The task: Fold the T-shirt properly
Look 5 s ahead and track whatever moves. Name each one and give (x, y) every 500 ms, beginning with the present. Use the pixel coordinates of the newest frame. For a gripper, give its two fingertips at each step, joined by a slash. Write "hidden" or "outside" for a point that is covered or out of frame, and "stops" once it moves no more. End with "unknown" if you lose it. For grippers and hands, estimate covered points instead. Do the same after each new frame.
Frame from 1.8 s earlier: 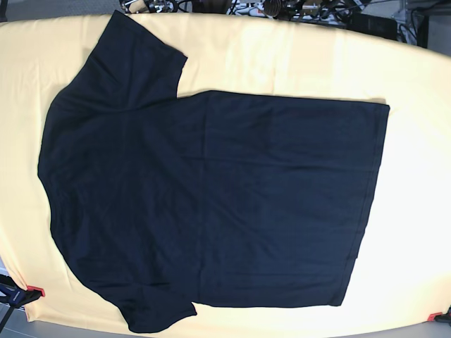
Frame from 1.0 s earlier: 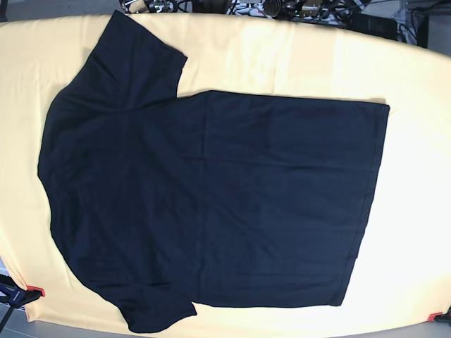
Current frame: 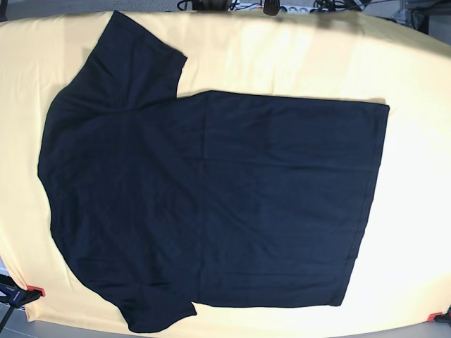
robot's left gripper: outside outside outside (344, 41)/(344, 41) (349, 90)/(348, 89) (354, 118)/(351, 97) (365, 111)/(366, 91) (371, 133)/(372, 114) (366, 129)/(367, 109) (363, 125)/(364, 105) (361, 115)/(361, 113)
robot's right gripper: outside outside outside outside (112, 52)/(111, 53) (114, 57)/(113, 58) stops

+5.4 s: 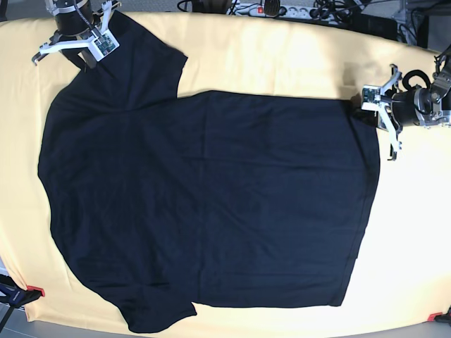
dark navy T-shirt: (200, 187) (200, 187) (199, 187) (199, 187) (199, 187) (199, 187) (198, 186) (198, 184) (192, 173) (195, 162) (198, 148)
robot's left gripper: (347, 117)/(347, 116) (350, 119)/(350, 118) (350, 120)/(350, 118) (350, 120)/(350, 118) (350, 120)/(350, 118) (350, 120)/(350, 118) (350, 120)/(350, 118) (355, 123)/(355, 121) (353, 102)/(353, 100) (360, 80)/(360, 78) (377, 54)/(377, 52)
robot's right gripper: (95, 66)/(89, 70) (108, 65)/(94, 75) (107, 61)/(94, 71) (79, 80)/(65, 87) (78, 94)/(64, 102) (84, 95)/(71, 103) (74, 105)/(73, 105) (66, 96)/(65, 97) (46, 84)/(44, 85) (53, 71)/(51, 72) (56, 60)/(54, 62)

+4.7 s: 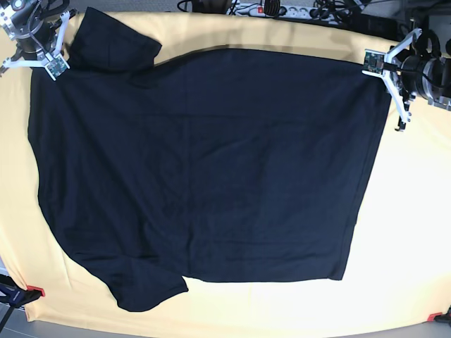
dark navy T-shirt: (196, 156) (199, 143) (201, 132) (201, 122) (196, 130) (196, 142) (195, 152) (195, 154) (195, 156) stops
robot's left gripper: (366, 65)/(366, 63) (378, 45)/(378, 43) (381, 30)/(382, 28) (383, 20)/(383, 19) (376, 52)/(376, 50) (364, 105)/(363, 103) (361, 140)/(361, 139) (363, 154)/(363, 153) (362, 157)/(361, 156) (376, 176)/(356, 145) (375, 173)/(356, 142)
robot's right gripper: (54, 62)/(53, 64) (60, 50)/(58, 51) (60, 29)/(58, 30) (57, 13)/(56, 14) (56, 51)/(55, 52) (66, 99)/(64, 100) (71, 119)/(69, 120) (65, 124)/(63, 126) (66, 136)/(65, 137) (85, 132)/(63, 147) (123, 70)/(106, 92)

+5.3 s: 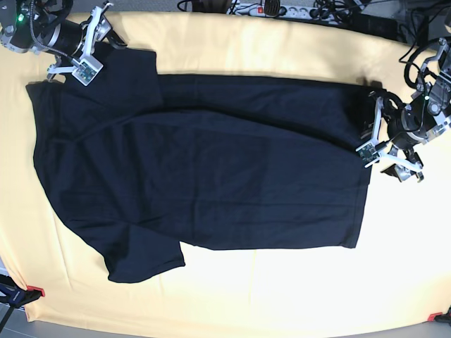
robot's left gripper: (375, 173)/(356, 142) (374, 173)/(355, 142) (374, 173)/(355, 142) (374, 173)/(355, 142) (374, 173)/(355, 142) (375, 173)/(356, 143) (376, 173)/(356, 143) (385, 179)/(370, 159) (344, 118)/(339, 98) (355, 96)/(353, 72) (360, 109)/(357, 82)
robot's right gripper: (129, 44)/(112, 65) (125, 46)/(107, 65) (116, 58)/(115, 59) (116, 85)/(115, 86) (109, 140)/(108, 141) (122, 173)/(121, 175) (110, 212)/(109, 213) (95, 210)/(66, 227) (124, 132)/(109, 157) (111, 70)/(98, 93) (108, 62)/(93, 84)

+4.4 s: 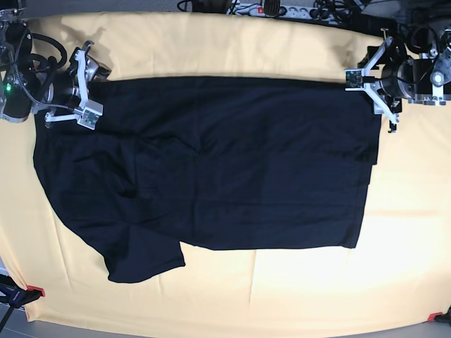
dark navy T-shirt: (197, 163) (197, 163) (197, 163) (197, 163) (197, 163) (197, 163) (197, 165) (196, 169) (195, 159) (193, 145) (192, 131)
robot's left gripper: (355, 92)/(353, 69) (356, 108)/(354, 81) (363, 114)/(360, 88) (361, 119)/(358, 95) (353, 103)/(352, 99) (353, 107)/(353, 106) (353, 107)/(353, 106) (355, 113)/(355, 112) (353, 117)/(353, 116) (357, 92)/(356, 91) (362, 54)/(362, 52)
robot's right gripper: (113, 74)/(100, 98) (108, 62)/(93, 84) (109, 64)/(94, 85) (109, 64)/(94, 86) (109, 64)/(94, 86) (95, 82)/(80, 104) (89, 89)/(82, 98) (82, 95)/(81, 97) (77, 100)/(75, 102) (70, 73)/(69, 76) (72, 46)/(71, 49)

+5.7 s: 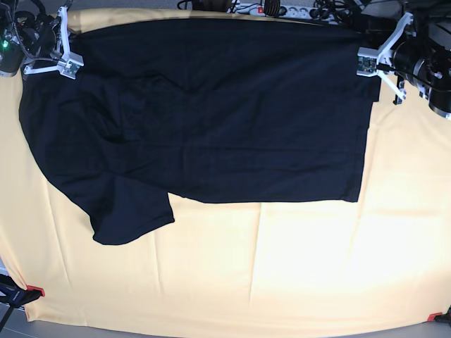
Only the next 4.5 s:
robot's left gripper: (363, 31)/(363, 29) (363, 44)/(364, 16) (363, 44)/(364, 16) (366, 48)/(366, 33) (382, 137)/(372, 108) (413, 199)/(391, 183) (381, 203)/(363, 202) (359, 202)/(341, 202) (341, 196)/(325, 193) (347, 198)/(346, 198)
robot's right gripper: (71, 25)/(70, 27) (79, 14)/(69, 31) (66, 35)/(52, 57) (60, 50)/(44, 71) (43, 131)/(21, 148) (21, 163)/outside (22, 164)/outside (22, 164)/outside (22, 164)/outside (22, 168)/outside

